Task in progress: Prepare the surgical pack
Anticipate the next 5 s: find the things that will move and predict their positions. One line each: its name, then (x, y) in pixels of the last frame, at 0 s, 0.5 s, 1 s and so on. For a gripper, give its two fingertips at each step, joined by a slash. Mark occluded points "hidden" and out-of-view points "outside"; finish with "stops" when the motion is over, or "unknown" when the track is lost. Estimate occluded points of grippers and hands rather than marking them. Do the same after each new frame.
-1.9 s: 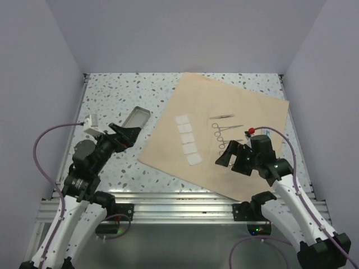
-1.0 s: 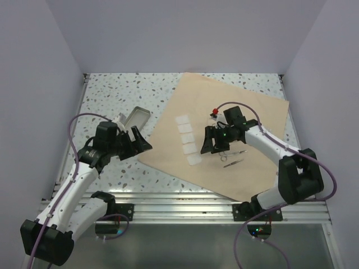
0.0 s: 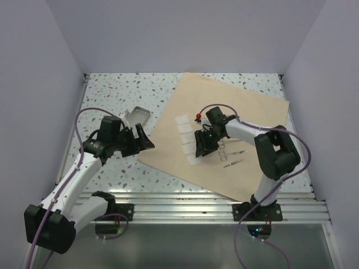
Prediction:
white gauze square: (194, 159) (194, 159) (192, 153) (186, 145) (185, 142) (188, 145) (188, 147) (188, 148) (189, 149) (189, 149) (188, 145)
right gripper: (196, 157)/(203, 156) (196, 160)/(200, 157) (193, 153)/(196, 152) (187, 145)/(189, 144) (186, 142)/(188, 142) (188, 144)/(190, 144) (189, 147)/(191, 146) (191, 148)/(193, 148) (192, 149)/(196, 148) (192, 149)/(198, 147) (191, 146)/(196, 145)

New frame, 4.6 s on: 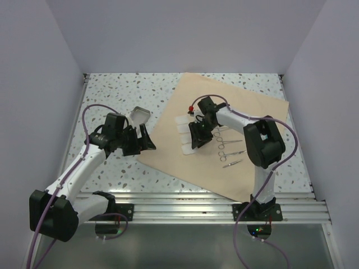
white gauze square: (189, 149) (188, 145) (187, 141) (186, 137) (186, 136) (187, 137) (186, 138) (186, 137) (183, 136) (184, 139) (184, 138)
white gauze square: (190, 149) (188, 145) (187, 141) (186, 138) (186, 137) (187, 137) (186, 138) (186, 137) (183, 136) (184, 139) (184, 138)
right gripper: (192, 149)/(199, 147) (191, 145)/(195, 144) (189, 142)/(192, 141) (187, 138)/(189, 138) (186, 137)/(188, 137) (187, 137)/(189, 137) (188, 139)/(190, 139) (186, 137)/(188, 137) (183, 136)/(184, 136) (184, 139)/(186, 138) (186, 138)/(188, 138)

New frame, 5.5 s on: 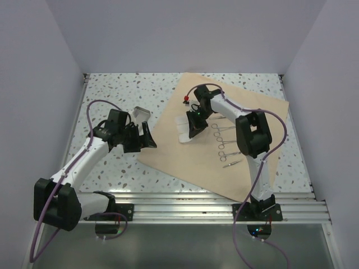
white gauze square: (186, 137) (185, 138) (185, 136) (186, 136) (186, 137) (186, 137) (186, 137) (186, 137) (186, 138) (186, 139) (182, 152)
white gauze square: (186, 137) (185, 138) (185, 136) (186, 136) (186, 137) (186, 137) (186, 137) (186, 137) (186, 138) (186, 139) (182, 152)
white gauze square: (187, 138) (187, 138) (187, 138) (187, 138) (187, 138) (187, 138) (187, 138) (187, 138) (187, 138) (186, 139) (182, 152)
left gripper: (156, 147)/(145, 122) (156, 147)/(145, 122) (156, 147)/(145, 122) (156, 147)/(145, 122) (156, 146)/(145, 121) (157, 146)/(146, 121) (157, 146)/(146, 120) (157, 146)/(146, 120) (157, 145)/(145, 120) (157, 143)/(145, 118) (162, 150)/(154, 131)
right gripper: (189, 138)/(191, 138) (187, 140)/(189, 139) (185, 136)/(187, 136) (186, 136)/(188, 135) (188, 138)/(190, 138) (189, 139)/(194, 138) (189, 139)/(195, 138) (188, 139)/(196, 138) (188, 140)/(194, 138) (188, 140)/(191, 139) (185, 153)/(187, 152)

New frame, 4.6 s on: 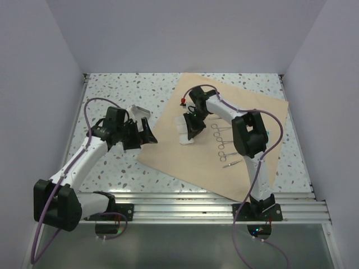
white gauze square: (186, 139) (181, 156) (177, 171) (177, 174) (176, 173) (176, 171) stops
white gauze square: (186, 139) (181, 156) (177, 171) (177, 174) (176, 173) (176, 171) stops
white gauze square: (186, 139) (181, 156) (177, 171) (177, 174) (176, 173) (176, 171) stops
left gripper: (158, 142)/(145, 118) (164, 152)/(157, 136) (170, 163)/(168, 152) (175, 171)/(175, 161) (176, 168)/(176, 164) (176, 168)/(175, 163) (176, 169)/(175, 160) (175, 170)/(175, 162) stops
right gripper: (188, 140)/(191, 139) (184, 156)/(186, 156) (180, 171)/(183, 170) (180, 173)/(182, 173) (179, 172)/(181, 172) (178, 170)/(180, 170) stops

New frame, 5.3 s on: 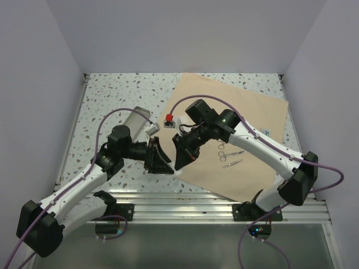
white gauze square: (173, 171) (166, 154) (145, 137) (132, 119) (141, 116) (141, 117) (141, 118) hidden hidden hidden hidden
white gauze square: (173, 171) (166, 154) (145, 137) (132, 119) (141, 116) (141, 117) (141, 118) hidden hidden hidden hidden
white gauze square: (173, 171) (166, 154) (145, 137) (132, 119) (141, 116) (141, 117) (141, 118) hidden hidden hidden hidden
left gripper: (174, 173)/(172, 162) (165, 157)/(164, 152) (147, 138)/(148, 137) (132, 121)/(135, 120) (139, 121)/(141, 120) (136, 123)/(143, 121) (134, 112)/(131, 96) (146, 119)/(139, 96) (151, 123)/(144, 100) stops
right gripper: (175, 170)/(177, 170) (181, 156)/(191, 152) (187, 153)/(201, 147) (189, 158)/(204, 153) (189, 159)/(203, 154) (184, 155)/(199, 150) (179, 139)/(193, 137) (181, 128)/(192, 129) (185, 127)/(192, 127) (188, 128)/(190, 128) (181, 123)/(183, 123)

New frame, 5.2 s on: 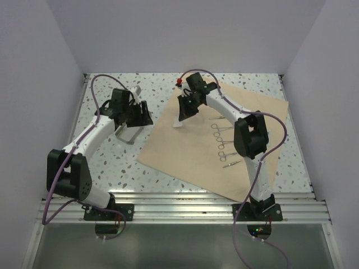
white gauze square: (178, 122) (172, 113) (180, 118) (179, 120) (175, 122) (176, 121) (178, 122) (179, 122) (179, 121) (180, 121) (181, 119)
right gripper: (179, 120)/(181, 120) (173, 111)/(175, 111) (183, 116)/(184, 116) (180, 118)/(182, 118) (175, 120)/(177, 120) (175, 119)/(177, 119) (179, 121)/(181, 121) (182, 122)/(184, 121) (182, 120)/(184, 120) (183, 119)/(185, 119) (185, 117)/(187, 117)

